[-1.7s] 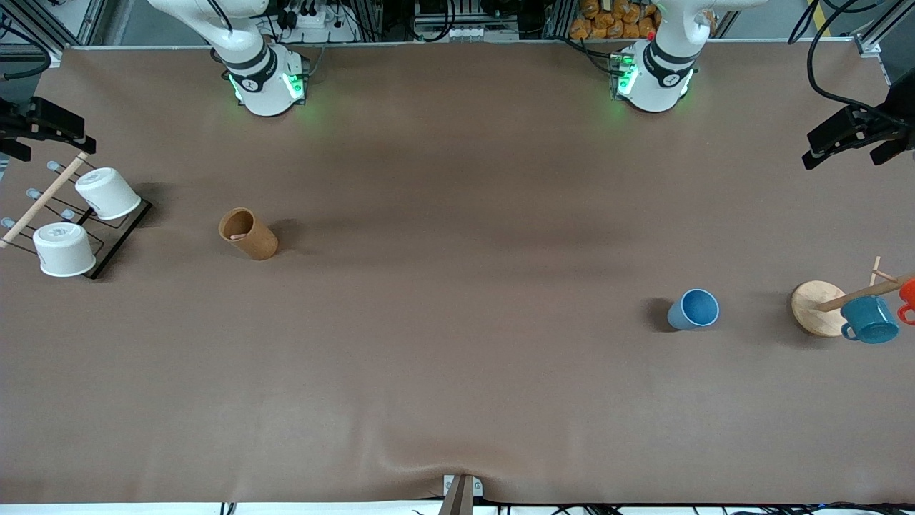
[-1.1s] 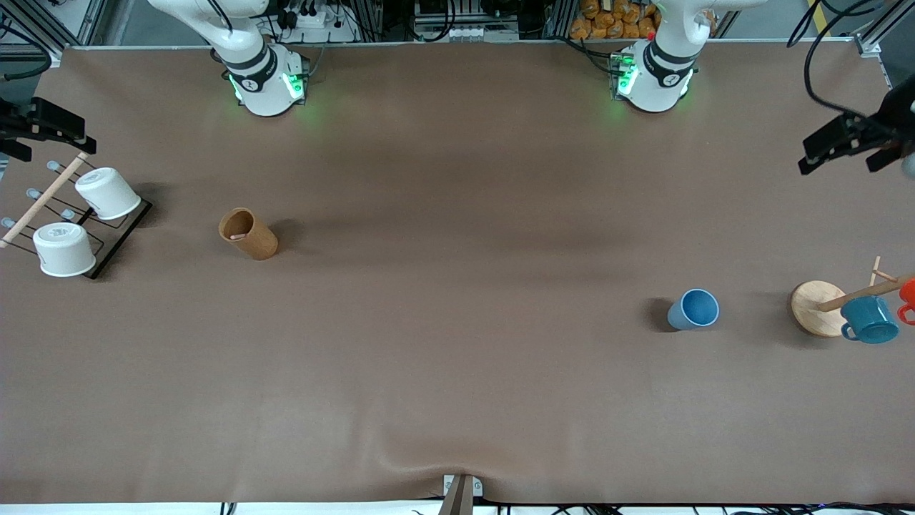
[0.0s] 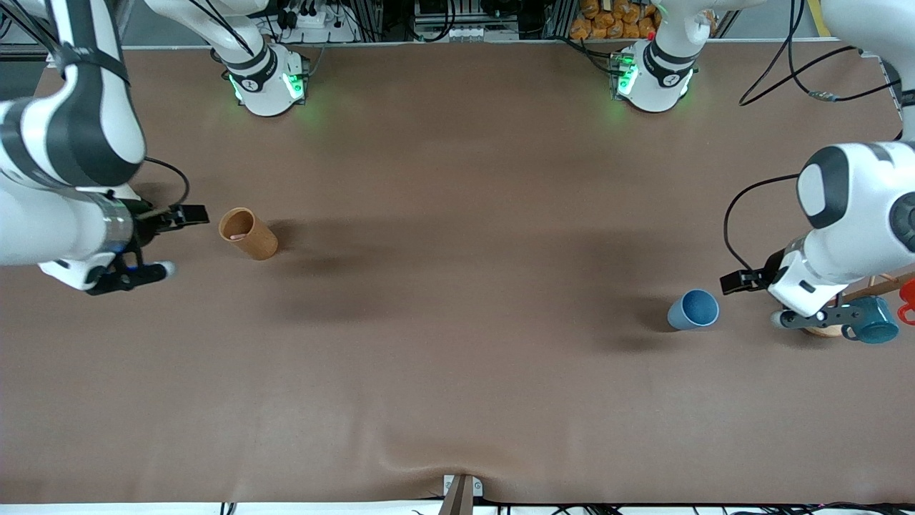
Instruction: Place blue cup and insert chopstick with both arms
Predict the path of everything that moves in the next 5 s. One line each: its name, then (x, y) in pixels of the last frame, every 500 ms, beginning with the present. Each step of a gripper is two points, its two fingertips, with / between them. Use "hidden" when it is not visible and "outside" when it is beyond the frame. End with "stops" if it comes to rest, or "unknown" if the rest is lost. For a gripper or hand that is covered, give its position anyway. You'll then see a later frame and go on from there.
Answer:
blue cup: (693, 310) (693, 310) (692, 310) (629, 305) (547, 281) (469, 247) hidden hidden hidden (459, 223) (459, 223)
pink chopstick: (244, 239) hidden hidden hidden hidden hidden hidden hidden hidden hidden (232, 216)
robot's left gripper: (725, 292)/(769, 288) (708, 307)/(740, 305) (704, 308)/(718, 307) (660, 311)/(662, 312) (528, 272)/(530, 273) (477, 240)/(479, 241) (468, 220)/(472, 221) (466, 220)/(501, 220) (568, 243)/(618, 229) (705, 254)/(754, 231) (757, 227)/(814, 213)
robot's right gripper: (160, 228)/(206, 217) (194, 231)/(237, 218) (210, 241)/(251, 231) (213, 244)/(254, 235) (226, 238)/(249, 233) (226, 235)/(248, 230) (225, 236)/(243, 232) (225, 237)/(242, 233) (230, 237)/(234, 236) (225, 232)/(229, 231) (195, 212)/(200, 211)

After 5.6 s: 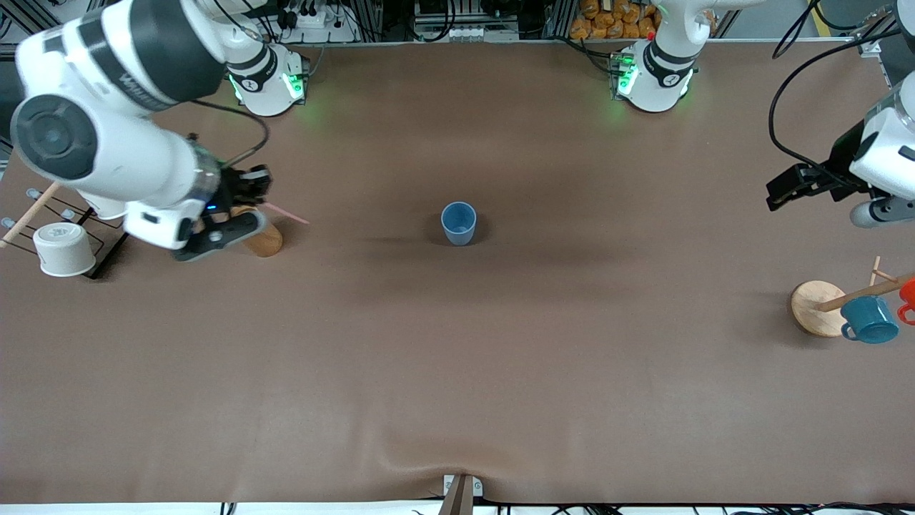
pink chopstick: (283, 213) (373, 215) (455, 215) (455, 209) (459, 198) (456, 205) (453, 217) (451, 227) stops
robot's left gripper: (772, 206)/(830, 197) (766, 200)/(825, 192) (764, 205)/(822, 196) (764, 207)/(822, 199) (772, 208)/(829, 199) (772, 208)/(829, 199) (772, 208)/(829, 199) (772, 209)/(829, 199) (772, 209)/(830, 199) (772, 208)/(829, 198) (743, 191)/(803, 189)
robot's right gripper: (254, 200)/(259, 198) (381, 194)/(385, 190) (440, 194)/(444, 190) (438, 182)/(441, 178) (451, 171)/(454, 167) (450, 183)/(454, 180) (449, 199)/(456, 192) (435, 207)/(465, 181) (395, 221)/(435, 197) (285, 240)/(335, 221) (144, 203)/(202, 192)

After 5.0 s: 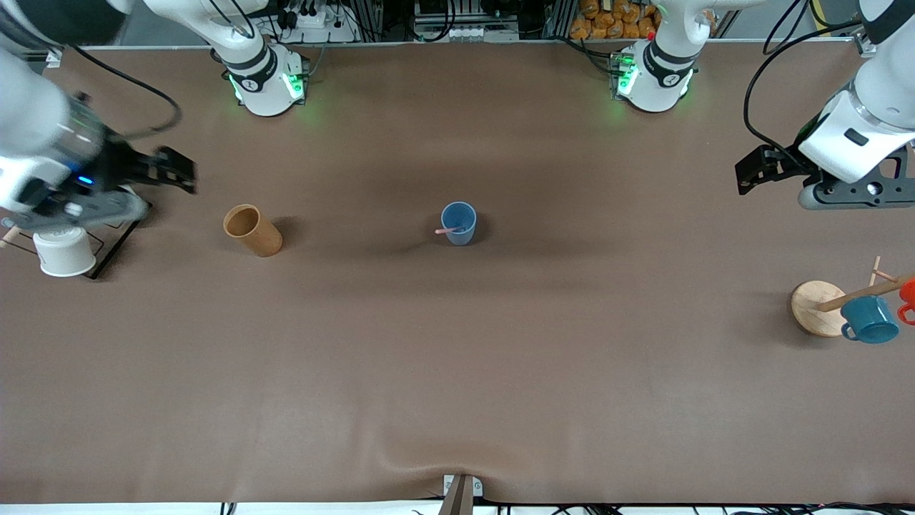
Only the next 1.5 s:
robot's right gripper: (135, 199)/(194, 189) (22, 147)/(85, 148) (10, 141)/(71, 145) (15, 146)/(75, 148)

